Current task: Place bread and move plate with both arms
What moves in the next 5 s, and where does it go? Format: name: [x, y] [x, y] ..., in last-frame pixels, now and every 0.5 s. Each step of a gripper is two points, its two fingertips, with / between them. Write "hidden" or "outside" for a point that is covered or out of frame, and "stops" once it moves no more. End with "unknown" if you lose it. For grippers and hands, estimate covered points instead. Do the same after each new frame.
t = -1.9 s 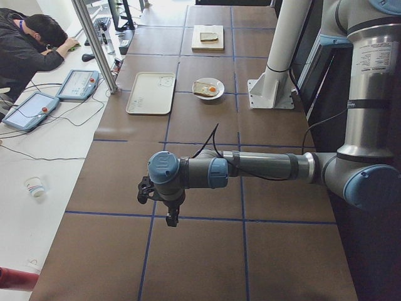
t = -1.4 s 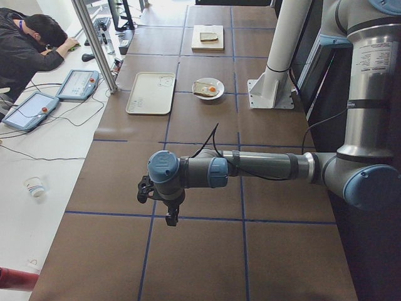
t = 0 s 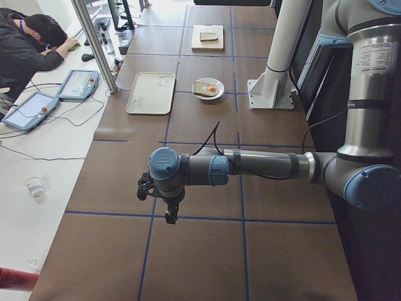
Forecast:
plain bread slice: [209, 36] [209, 36] [209, 36] [209, 36] [209, 36] [209, 36] [209, 36] [209, 36] [209, 36] [203, 36] [195, 36]
robot's right gripper: outside [194, 2]/outside [197, 13]/[199, 9] [203, 22]/[204, 19] [206, 28]/[207, 24] [207, 30]/[208, 27] [208, 29]/[208, 27] [208, 29]/[208, 28] [207, 28]/[207, 28] [205, 24]/[205, 24] [199, 19]/[199, 19]

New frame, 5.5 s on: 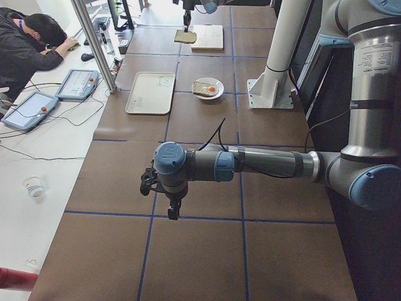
plain bread slice: [185, 37] [194, 57] [202, 76] [206, 86] stops
robot's left gripper: [178, 215]/[182, 192] [178, 216]/[183, 193] [179, 217]/[183, 194] [179, 217]/[183, 194] [178, 216]/[182, 193] [174, 209]/[179, 187] [173, 181]/[176, 159] [178, 153]/[177, 133] [186, 132]/[183, 114] [193, 116]/[187, 100] [203, 103]/[198, 91]
robot's right gripper: [185, 25]/[185, 25] [191, 49]/[191, 49] [201, 68]/[201, 68] [206, 76]/[206, 76] [205, 76]/[206, 75] [193, 63]/[195, 61] [183, 43]/[185, 40] [188, 25]/[187, 19] [194, 10]/[193, 5] [197, 5]/outside [197, 5]/outside

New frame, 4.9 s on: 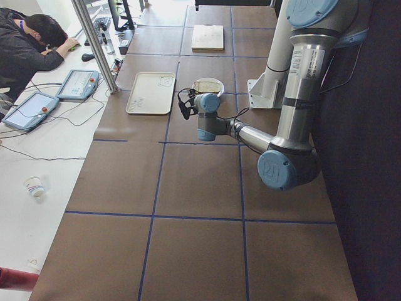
plain bread slice: [207, 87] [207, 87] [207, 87] [207, 87] [207, 87] [207, 87] [206, 85] [201, 80] [194, 73] [183, 70] [169, 74]
white round plate: [208, 88] [208, 88] [208, 88] [208, 88] [208, 88] [208, 88] [208, 86] [203, 81] [196, 73] [186, 71] [171, 75]
bread slice with fried egg: [206, 89] [206, 89] [206, 89] [206, 89] [206, 89] [206, 89] [205, 87] [201, 82] [193, 75] [183, 73] [169, 77]
robot's left gripper: [201, 105]/[195, 92] [206, 102]/[202, 94] [210, 102]/[207, 96] [212, 101]/[209, 95] [212, 100]/[210, 95] [213, 99]/[211, 94] [213, 96]/[212, 94] [212, 88]/[212, 87] [206, 81]/[205, 80] [193, 74]/[192, 73] [173, 80]/[173, 79]

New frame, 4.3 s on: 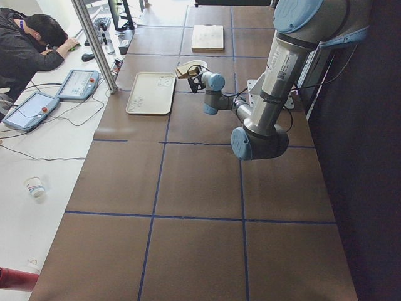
plain bread slice: [189, 68] [175, 72] [160, 76] [155, 80] [153, 84] stops
white round plate: [192, 69] [177, 73] [162, 77] [157, 82] [155, 86] [154, 89] stops
bread slice with fried egg: [189, 71] [175, 75] [160, 79] [155, 83] [153, 87] stops
robot's left gripper: [199, 76]/[199, 75] [181, 77]/[181, 76] [168, 86]/[168, 85] [164, 90]/[163, 89] [162, 101]/[156, 90] [155, 112]/[148, 97] [151, 126]/[148, 110] [151, 167]/[155, 150] [163, 203]/[170, 183] [181, 226]/[187, 203] [186, 229]/[190, 206]

